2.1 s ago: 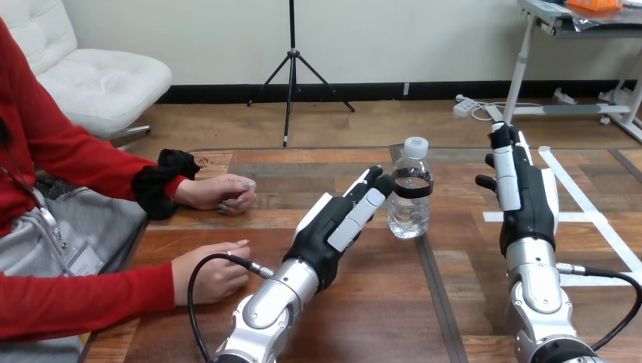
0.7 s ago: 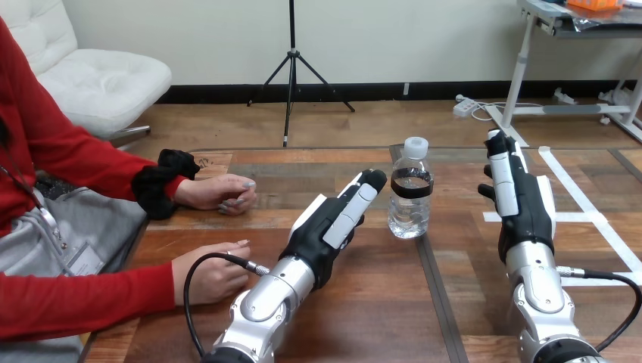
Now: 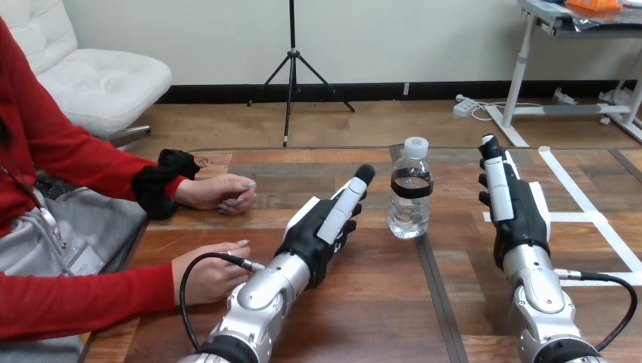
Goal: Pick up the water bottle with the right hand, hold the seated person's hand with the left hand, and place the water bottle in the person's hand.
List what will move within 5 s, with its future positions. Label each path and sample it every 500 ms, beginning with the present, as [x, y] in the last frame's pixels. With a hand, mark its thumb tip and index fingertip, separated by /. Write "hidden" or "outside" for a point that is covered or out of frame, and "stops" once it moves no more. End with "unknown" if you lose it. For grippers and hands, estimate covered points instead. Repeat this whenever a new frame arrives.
clear water bottle with black band: [410, 191] [410, 191] [410, 191] [410, 191] [410, 191] [406, 191] [401, 192] [401, 193] [419, 205] [434, 219] [432, 231]
left robot hand: [368, 169]/[364, 183] [363, 162]/[361, 191] [365, 162]/[362, 192] [366, 162]/[362, 193] [368, 162]/[365, 194] [369, 162]/[369, 187] [370, 162]/[376, 184] [370, 162]/[385, 189] [376, 164]/[409, 199] [380, 166]/[428, 204] [368, 173]/[424, 204]
right robot hand: [488, 140]/[483, 153] [485, 140]/[475, 163] [479, 141]/[469, 164] [476, 143]/[462, 167] [467, 145]/[448, 169] [458, 146]/[441, 163] [455, 145]/[436, 157] [460, 143]/[434, 154] [472, 159]/[448, 161] [485, 179]/[461, 170] [490, 199]/[463, 181]

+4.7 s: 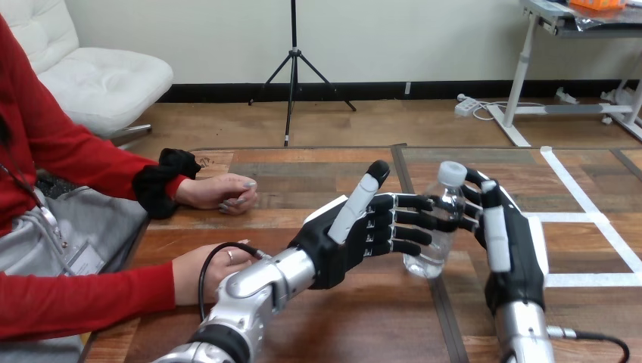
clear water bottle with black band: [436, 223] [429, 237] [421, 252] [407, 252] [396, 250] [386, 260] [383, 269] [381, 272] [378, 274] stops
left robot hand: [381, 166]/[431, 204] [360, 177]/[418, 204] [338, 189]/[405, 205] [316, 187]/[388, 194] [302, 179]/[382, 171] [308, 178]/[395, 158] [316, 185]/[405, 161] [308, 197]/[397, 173] [301, 204]/[389, 178] [301, 208]/[380, 166] [316, 224]/[357, 156]
right robot hand: [488, 185]/[464, 172] [492, 208]/[461, 188] [495, 232]/[458, 203] [485, 246]/[449, 206] [477, 246]/[444, 202] [462, 249]/[435, 203] [447, 253]/[432, 205] [437, 255]/[434, 207] [435, 255]/[435, 208] [422, 253]/[431, 203] [387, 257]/[417, 199]

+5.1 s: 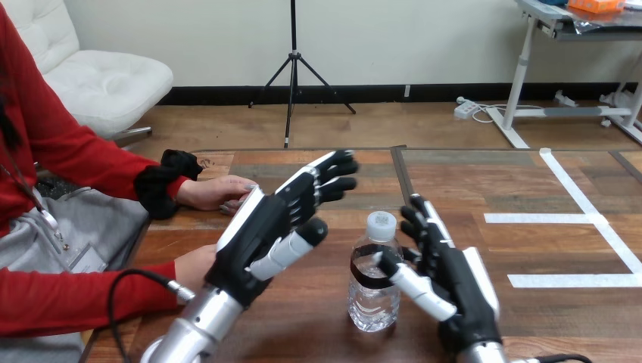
clear water bottle with black band: [376, 275] [376, 276] [376, 277] [376, 278] [376, 278] [376, 277] [374, 274] [378, 266] [381, 259] [386, 256] [390, 253]
left robot hand: [320, 228]/[352, 154] [308, 231]/[334, 154] [296, 233]/[316, 154] [283, 235]/[301, 155] [271, 232]/[293, 154] [259, 226]/[282, 146] [248, 224]/[274, 141] [239, 226]/[268, 142] [231, 229]/[262, 142] stops
right robot hand: [379, 258]/[413, 199] [372, 262]/[403, 200] [365, 266]/[392, 201] [359, 270]/[385, 204] [359, 277]/[390, 212] [357, 279]/[397, 223] [351, 277]/[395, 220] [349, 273]/[396, 225] [348, 269]/[397, 229] [353, 264]/[399, 230] [358, 260]/[400, 228]

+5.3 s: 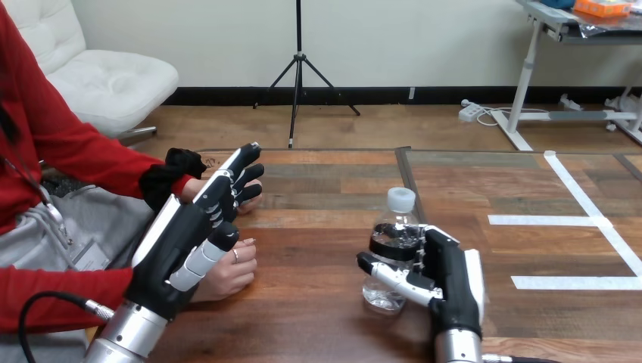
clear water bottle with black band: [392, 252] [417, 248] [435, 254] [435, 257] [432, 248] [435, 226] [442, 201] [458, 173] [463, 158] [459, 151] [458, 142]
left robot hand: [231, 231]/[257, 146] [228, 232]/[242, 138] [237, 243]/[234, 143] [246, 259]/[229, 157] [239, 275]/[216, 168] [226, 291]/[207, 182] [203, 301]/[198, 189] [184, 299]/[190, 189] [169, 305]/[184, 201] [157, 317]/[180, 223] [145, 324]/[167, 237]
right robot hand: [360, 258]/[402, 227] [384, 253]/[424, 224] [398, 258]/[442, 229] [398, 262]/[442, 230] [395, 255]/[440, 220] [397, 235]/[443, 198] [401, 212]/[450, 171] [414, 188]/[468, 143] [416, 174]/[474, 127] [411, 168]/[470, 120] [408, 160]/[469, 111]
human hand (with ring) on the left: [253, 241]/[255, 251] [252, 241]/[255, 251] [251, 241]/[254, 251] [251, 241]/[254, 251] [252, 241]/[255, 251] [253, 241]/[255, 251] [255, 242]/[257, 252] [262, 248]/[263, 257] [267, 252]/[267, 261] stops

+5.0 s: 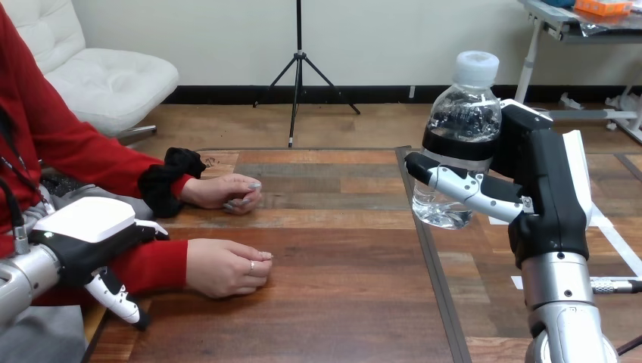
clear water bottle with black band: [458, 142] [456, 142] [451, 144] [446, 146] [434, 149] [412, 163] [393, 180] [376, 198] [368, 206] stops
left robot hand: [145, 324]/[167, 237] [138, 318]/[159, 235] [141, 310]/[154, 232] [150, 306]/[155, 229] [162, 294]/[162, 227] [169, 285]/[165, 224] [175, 283]/[170, 223] [181, 284]/[176, 224] [185, 285]/[179, 225] stops
right robot hand: [408, 160]/[469, 111] [406, 160]/[467, 111] [402, 163]/[462, 113] [397, 165]/[457, 115] [386, 168]/[445, 117] [366, 184]/[423, 130] [349, 201]/[403, 147] [335, 218]/[384, 167] [328, 225]/[375, 175] stops
human hand (with ring) on the left: [271, 255]/[271, 264] [270, 254]/[272, 263] [269, 250]/[272, 260] [269, 249]/[272, 259] [269, 248]/[272, 258] [269, 247]/[273, 258] [271, 248]/[275, 259] [274, 250]/[278, 261] [277, 246]/[283, 261] [280, 237]/[290, 260] [282, 229]/[297, 259]

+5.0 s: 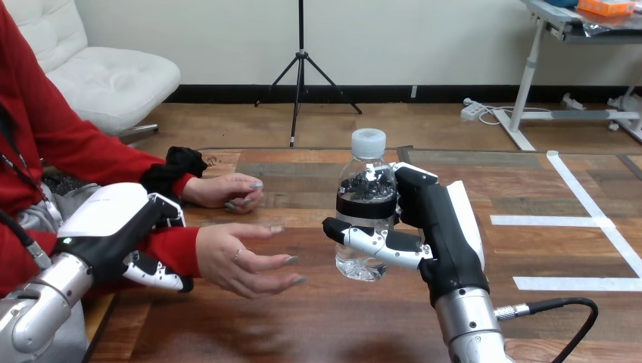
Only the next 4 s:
clear water bottle with black band: [365, 207] [362, 213] [359, 220] [356, 227] [338, 233] [323, 239] [316, 243] [312, 240] [307, 226]
left robot hand: [190, 286]/[183, 228] [195, 279]/[188, 221] [200, 272]/[194, 214] [205, 266]/[200, 207] [217, 260]/[211, 198] [229, 253]/[223, 191] [237, 251]/[233, 188] [240, 250]/[237, 186] [242, 246]/[236, 181]
right robot hand: [325, 225]/[372, 176] [323, 231]/[368, 183] [320, 237]/[365, 190] [318, 244]/[361, 197] [301, 250]/[343, 203] [286, 257]/[328, 209] [278, 263]/[321, 211] [274, 261]/[317, 206] [270, 248]/[311, 191]
human hand (with ring) on the left: [282, 229]/[297, 259] [283, 219]/[296, 248] [284, 210]/[296, 237] [285, 201]/[295, 227] [298, 187]/[313, 204] [307, 178]/[329, 187] [300, 181]/[337, 184] [296, 178]/[333, 179] [290, 166]/[329, 163]

